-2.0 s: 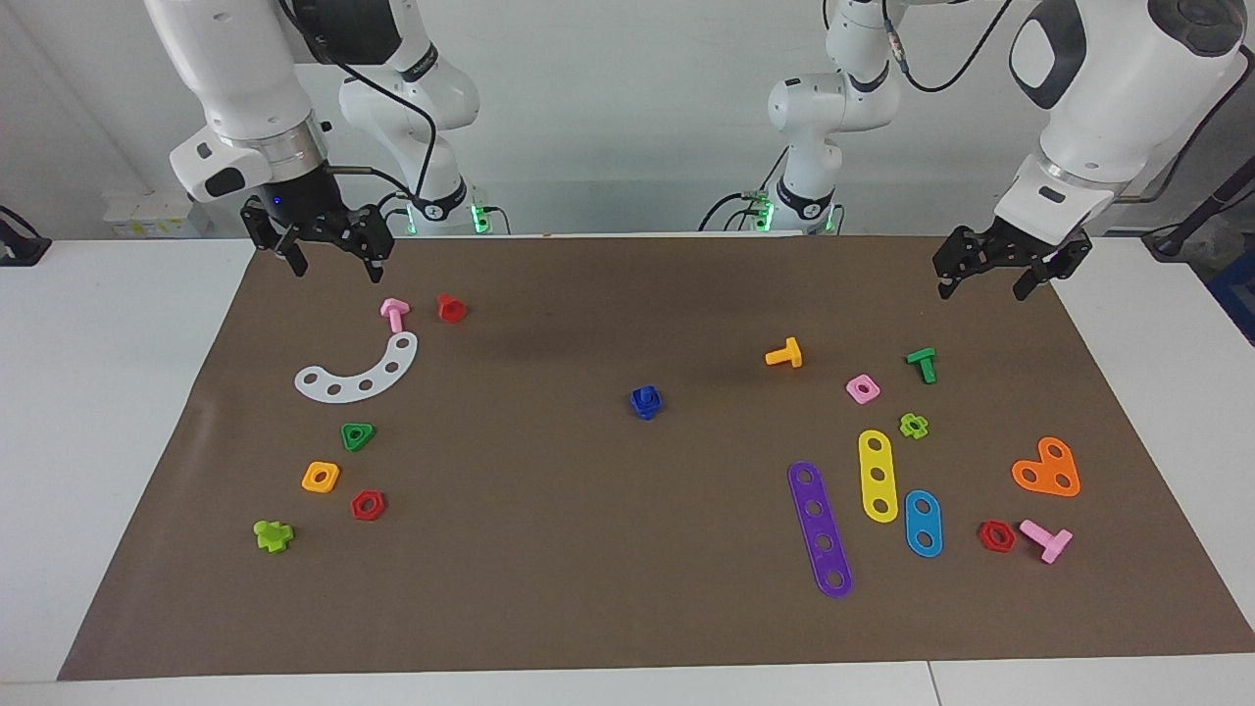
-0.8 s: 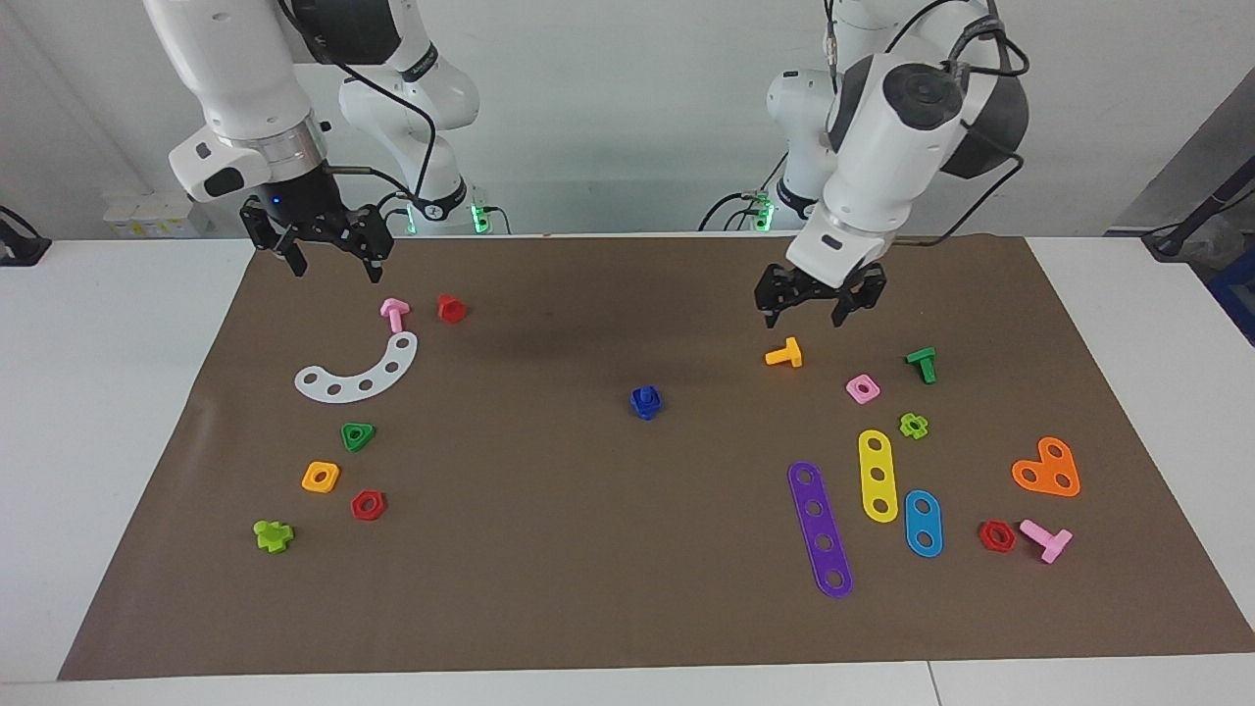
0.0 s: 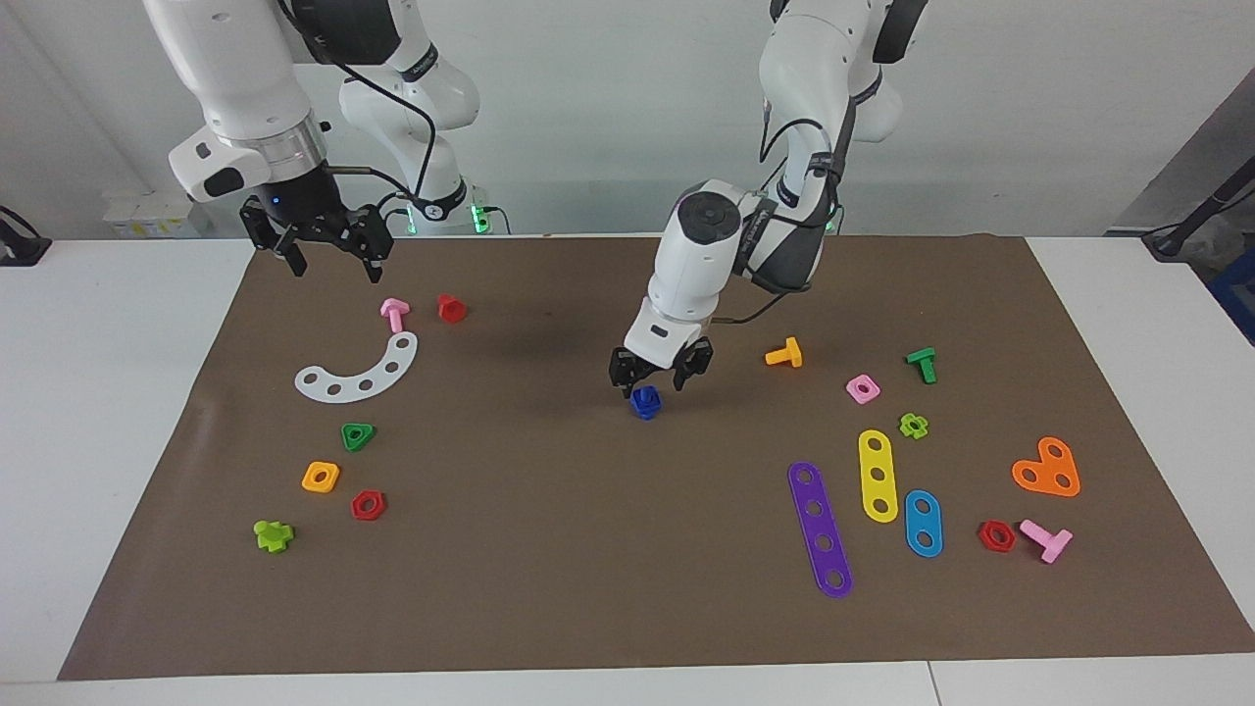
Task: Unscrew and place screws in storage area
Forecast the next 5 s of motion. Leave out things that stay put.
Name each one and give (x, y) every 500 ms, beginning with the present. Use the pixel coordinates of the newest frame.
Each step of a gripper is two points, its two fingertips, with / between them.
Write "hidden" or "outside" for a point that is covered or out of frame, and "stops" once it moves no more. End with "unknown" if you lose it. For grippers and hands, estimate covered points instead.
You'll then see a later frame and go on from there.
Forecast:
blue square nut: (645, 398) (645, 398) (645, 398) (647, 398) (656, 401) (718, 417) (794, 437) (809, 440) stops
robot's left gripper: (626, 396)/(673, 388) (627, 405)/(668, 399) (628, 404)/(662, 400) (634, 405)/(658, 402) (637, 401)/(662, 397) (689, 410)/(716, 404) (800, 435)/(828, 436) (797, 431)/(823, 434) (798, 413)/(852, 421) (861, 383)/(920, 391) (931, 326)/(994, 332)
robot's right gripper: (303, 271)/(374, 277) (303, 271)/(373, 277) (303, 271)/(373, 277) (303, 271)/(374, 277) (303, 271)/(373, 277) (317, 276)/(387, 281) (436, 310)/(496, 312) (553, 352)/(606, 355) (598, 376)/(649, 375) (623, 397)/(666, 397) (627, 404)/(661, 403)

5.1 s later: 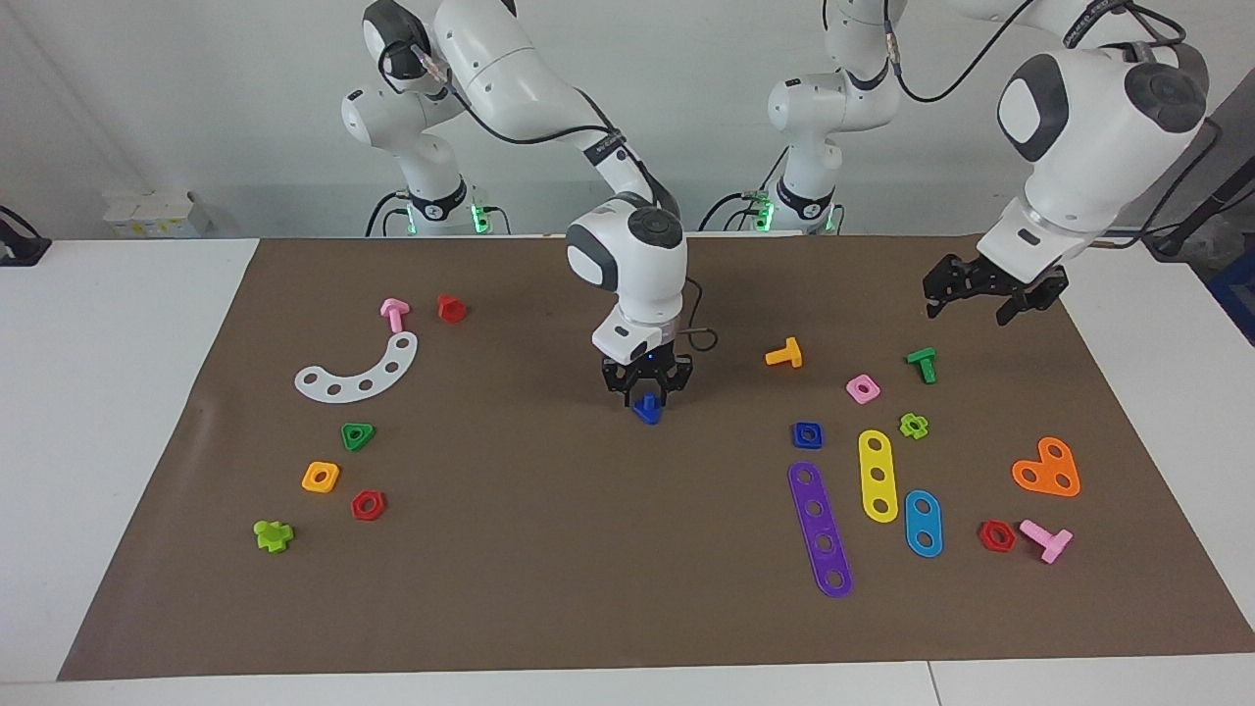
blue triangle-head screw: (649, 408) (650, 408) (642, 410) (583, 418) (498, 429) (439, 441) (418, 439) stops
robot's left gripper: (936, 312)/(1002, 317) (950, 283)/(1018, 288) (959, 282)/(1028, 286) (970, 278)/(1040, 282) (984, 248)/(1059, 252) (975, 249)/(1047, 253) stops
robot's right gripper: (628, 404)/(661, 404) (639, 405)/(660, 405) (646, 404)/(656, 403) (577, 408)/(588, 409) (489, 426)/(500, 428) (432, 433)/(443, 436) (409, 430)/(421, 433) (372, 402)/(423, 417) (311, 345)/(375, 355) (290, 274)/(361, 283) (286, 267)/(360, 271)

